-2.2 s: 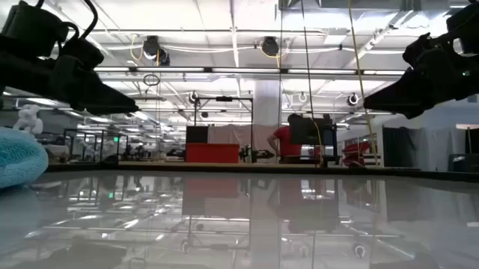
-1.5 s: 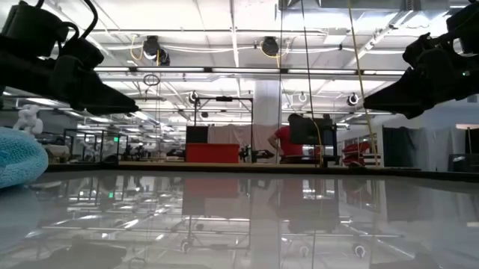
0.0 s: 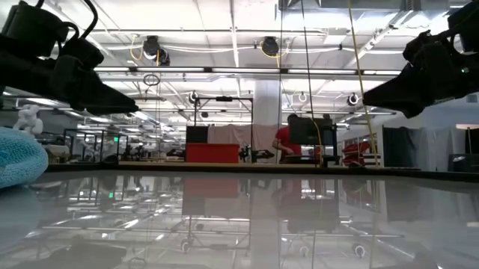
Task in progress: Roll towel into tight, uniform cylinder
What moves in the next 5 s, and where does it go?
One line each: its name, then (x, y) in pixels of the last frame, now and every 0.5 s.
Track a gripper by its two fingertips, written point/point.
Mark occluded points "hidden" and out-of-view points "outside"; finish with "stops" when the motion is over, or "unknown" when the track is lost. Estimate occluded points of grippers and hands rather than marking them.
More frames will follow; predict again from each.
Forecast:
robot's right gripper: (363, 97)/(362, 102) (364, 58)/(360, 72) (364, 59)/(359, 73) (365, 2)/(354, 20) outside outside outside outside outside (143, 82)/(138, 102) (158, 89)/(153, 108)

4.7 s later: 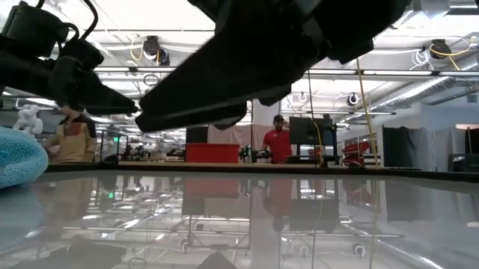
blue microfiber towel: (19, 157) (19, 157) (19, 157) (19, 157) (19, 157) (19, 157) (19, 158) (18, 165) (115, 98) (190, 69) (219, 74)
robot's left gripper: (142, 111)/(138, 106) (142, 111)/(138, 106) (148, 44)/(149, 29) (144, 52)/(146, 42) (145, 73)/(140, 53) outside (15, 74)/outside (12, 203)/outside outside outside outside
robot's right gripper: (151, 101)/(146, 118) (159, 85)/(155, 107) (168, 103)/(164, 122) (277, 125)/(264, 131) (333, 61)/(319, 69) (398, 45)/(380, 57) (404, 49)/(387, 62) (403, 47)/(386, 60) (400, 44)/(383, 57) (360, 10)/(346, 25) (339, 18)/(326, 22)

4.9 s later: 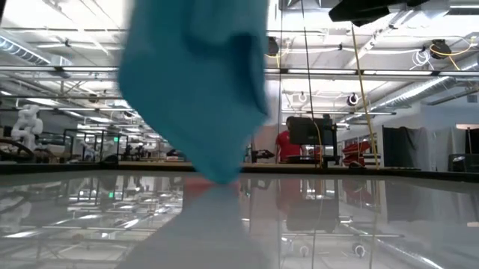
blue microfiber towel: (199, 75) (299, 69) (295, 73) (291, 78) (284, 81) (277, 81) stops
robot's right gripper: (348, 9)/(331, 18) (313, 31)/(311, 19) (324, 19)/(322, 10) (300, 31)/(295, 31) (282, 53)/(281, 50) (296, 52)/(296, 47) (287, 61)/(287, 58) (285, 64)/(285, 62) stops

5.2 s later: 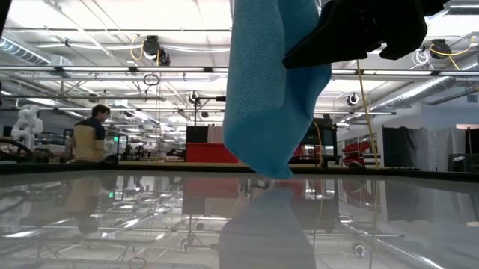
blue microfiber towel: (274, 81) (256, 87) (240, 90) (226, 90) (234, 91) (275, 71) (314, 88) (341, 138) (356, 157) (360, 155) (363, 155)
robot's left gripper: outside outside outside outside outside outside (231, 26)/(231, 26) (226, 81)/(242, 80) (223, 69)/(200, 60) (187, 161)/(159, 174) (168, 174)/(152, 181)
robot's right gripper: (285, 64)/(285, 62) (281, 56)/(282, 57) (253, 23)/(255, 35) (224, 102)/(231, 106) (227, 86)/(227, 86) outside (347, 2)/(347, 2) (417, 111)/(417, 111) outside stops

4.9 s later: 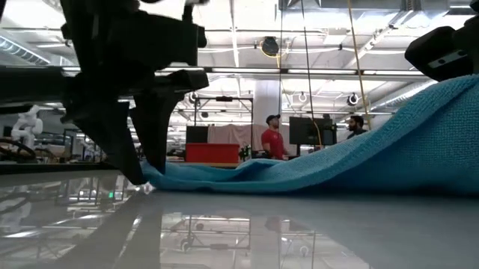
blue microfiber towel: (362, 155) (368, 155) (356, 177) (348, 180) (340, 182) (337, 186) (337, 191) (337, 195) (337, 196) (336, 196) (330, 190)
robot's left gripper: (167, 172)/(149, 180) (165, 180)/(164, 181) (166, 180)/(165, 180) (149, 179)/(148, 179) (134, 177)/(134, 177) (141, 175)/(141, 176) (146, 175)/(146, 175) (146, 175)/(146, 175) (146, 175)/(145, 175) (145, 175)/(145, 175) (129, 182)/(120, 184)
robot's right gripper: outside outside outside outside/(459, 161) outside outside outside outside outside outside outside

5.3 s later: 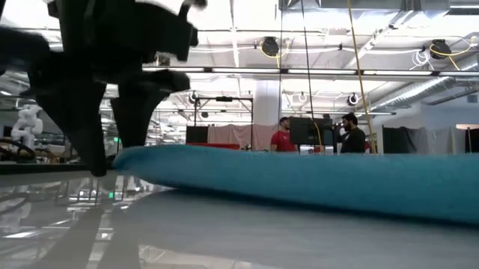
blue microfiber towel: (322, 182) (330, 168) (342, 155) (330, 139) (307, 111) (292, 102) (289, 122) (318, 149) (335, 137) (338, 144) (340, 160)
robot's left gripper: (142, 165)/(110, 172) (179, 144)/(157, 156) (201, 122)/(200, 123) (202, 128)/(202, 129) (207, 66)/(207, 67) (189, 46)/(189, 46) (170, 77)/(169, 77) (122, 143)/(121, 144) (160, 132)/(159, 132) (208, 119)/(208, 120) (214, 142)/(215, 143)
robot's right gripper: outside outside outside outside outside (357, 8)/(357, 8) (378, 56)/(378, 56) outside (464, 66)/(463, 66) (441, 111)/(441, 111) (431, 133)/(431, 133)

